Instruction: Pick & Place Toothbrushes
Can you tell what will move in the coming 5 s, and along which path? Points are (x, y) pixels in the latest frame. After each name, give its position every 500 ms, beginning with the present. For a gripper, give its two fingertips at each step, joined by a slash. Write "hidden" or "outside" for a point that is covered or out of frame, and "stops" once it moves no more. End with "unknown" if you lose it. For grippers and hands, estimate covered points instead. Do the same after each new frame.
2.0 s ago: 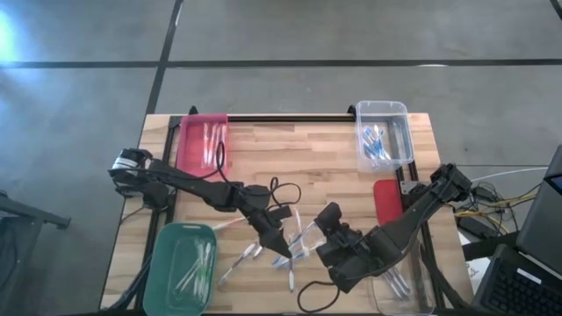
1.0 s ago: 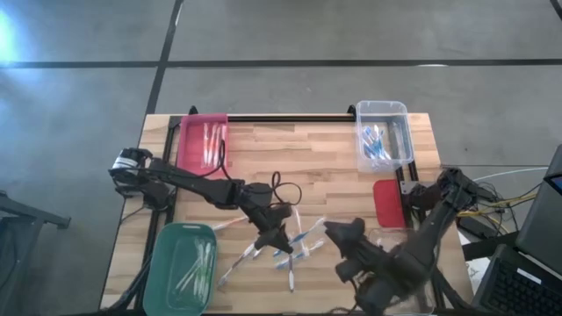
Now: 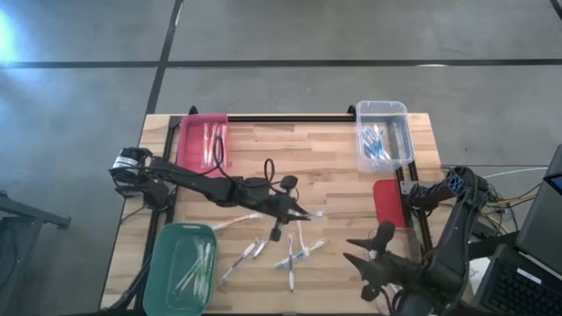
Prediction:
blue toothbrush: (309, 217) (310, 224) (310, 224) (310, 224) (310, 225) (310, 226) (317, 218) (329, 184) (356, 145) (372, 123) (370, 127)
robot's left gripper: (311, 217)/(311, 219) (314, 215)/(313, 217) (314, 215)/(313, 217) (314, 215)/(313, 217) (314, 215)/(314, 217) (314, 215)/(314, 217) (315, 211)/(313, 216) (283, 180)/(284, 191) (280, 185)/(281, 194) stops
robot's right gripper: (345, 252)/(348, 240) (337, 234)/(343, 223) (323, 226)/(331, 214) (314, 226)/(320, 213) (302, 224)/(308, 212) (303, 221)/(305, 216) (306, 216)/(306, 215) (323, 179)/(323, 178) (344, 117)/(345, 117) (374, 105)/(375, 104) (381, 121)/(382, 121)

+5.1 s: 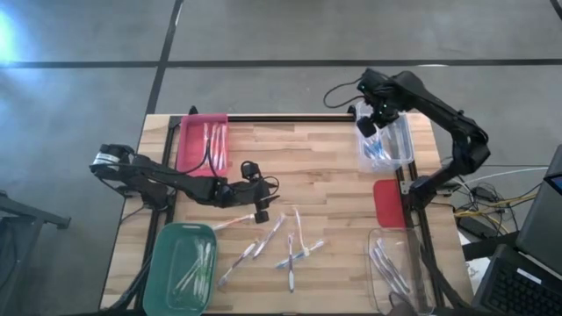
blue toothbrush: (370, 128) (371, 134) (373, 139) (373, 141) stops
robot's left gripper: (277, 186)/(279, 195) (275, 187)/(277, 196) (275, 187)/(277, 196) (275, 187)/(277, 196) (275, 187)/(277, 196) (275, 187)/(277, 196) (275, 187)/(277, 196) (275, 187)/(277, 196) (250, 184)/(252, 193) (231, 181)/(231, 190) (232, 186)/(232, 195)
robot's right gripper: (380, 125)/(381, 124) (380, 135)/(381, 134) (383, 140)/(384, 140) (383, 142)/(385, 140) (381, 143)/(387, 139) (385, 128)/(392, 122) (377, 99)/(382, 96) (354, 91)/(355, 90) (318, 142)/(318, 142) (306, 172)/(306, 172) (306, 175)/(306, 175)

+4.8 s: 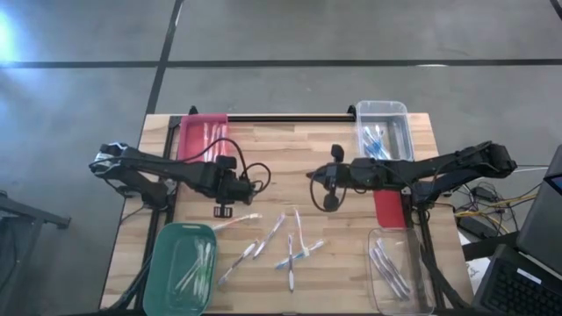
robot's left gripper: (231, 182)/(230, 191) (248, 205)/(247, 214) (261, 235)/(263, 242) (264, 237)/(266, 244) (268, 240)/(271, 246) (272, 240)/(274, 246) (277, 238)/(278, 241) (271, 230)/(274, 237) stops
robot's right gripper: (306, 176)/(306, 176) (307, 175)/(307, 175) (309, 175)/(309, 175) (317, 175)/(317, 175) stops

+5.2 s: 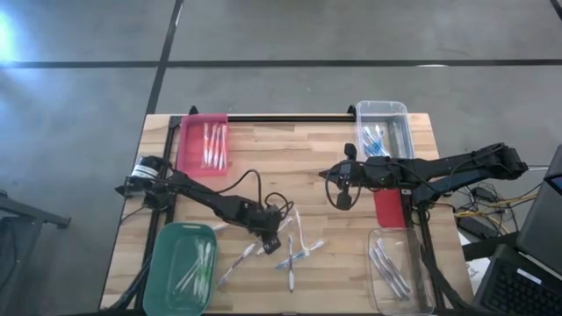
purple toothbrush: (274, 235) (280, 226) (285, 196) (290, 163) (295, 171) (301, 177) (312, 177) (322, 177) (328, 176) stops
robot's left gripper: (272, 232)/(275, 236) (281, 230)/(282, 231) (286, 192)/(286, 193) (285, 164)/(285, 165) (280, 173)/(280, 174) (307, 179)/(307, 180) (327, 181)/(327, 182) (327, 178)/(327, 179) (327, 177)/(327, 180) (313, 171)/(314, 185) (267, 174)/(269, 186)
robot's right gripper: (318, 175)/(318, 175) (319, 175)/(319, 175) (318, 176)/(318, 176) (316, 172)/(316, 172) (316, 181)/(316, 180) (314, 185)/(313, 176) (314, 187)/(313, 175) (314, 181)/(314, 180) stops

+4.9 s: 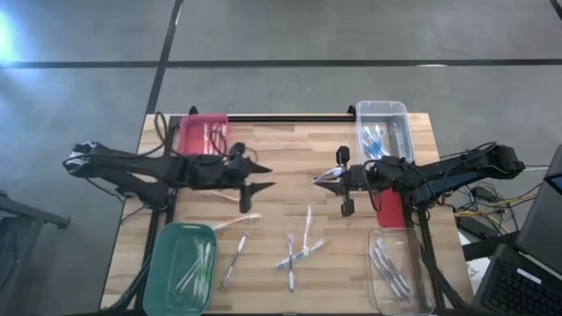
purple toothbrush: (328, 175) (330, 170) (321, 158) (312, 167) (325, 189) (351, 213) (378, 238) (387, 252) (385, 259) (385, 261) (387, 264)
robot's left gripper: (273, 170)/(275, 182) (256, 189)/(256, 201) (253, 191)/(252, 202) (253, 189)/(251, 202) (253, 189)/(251, 201) (253, 190)/(252, 202) stops
robot's right gripper: (313, 182)/(313, 181) (314, 181)/(314, 179) (310, 171)/(310, 170) (318, 179)/(318, 178) (340, 210)/(341, 209) (366, 244)/(367, 243) (394, 265)/(395, 265) (404, 279)/(405, 279) (400, 284)/(401, 283) (401, 283)/(403, 282) (402, 286)/(408, 283)

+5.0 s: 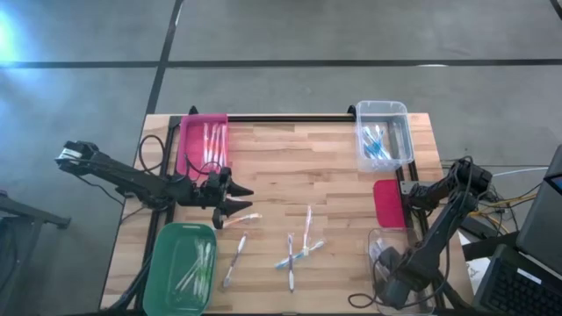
orange toothbrush: (307, 231) (307, 231) (307, 231) (307, 231) (307, 231) (307, 231) (307, 231) (307, 231) (307, 231) (304, 219) (300, 204)
robot's left gripper: (254, 194)/(253, 204) (254, 194)/(253, 204) (254, 194)/(253, 204) (254, 194)/(253, 204) (255, 190)/(254, 201) (255, 184)/(255, 196) stops
robot's right gripper: (402, 286)/(408, 283) (404, 270)/(411, 266) (349, 213)/(352, 210) (333, 201)/(335, 196) (334, 196)/(328, 190) (317, 204)/(311, 202) (314, 214)/(305, 211) (315, 221)/(307, 218) (315, 219)/(312, 219) (313, 212)/(313, 211) (299, 203)/(299, 202)

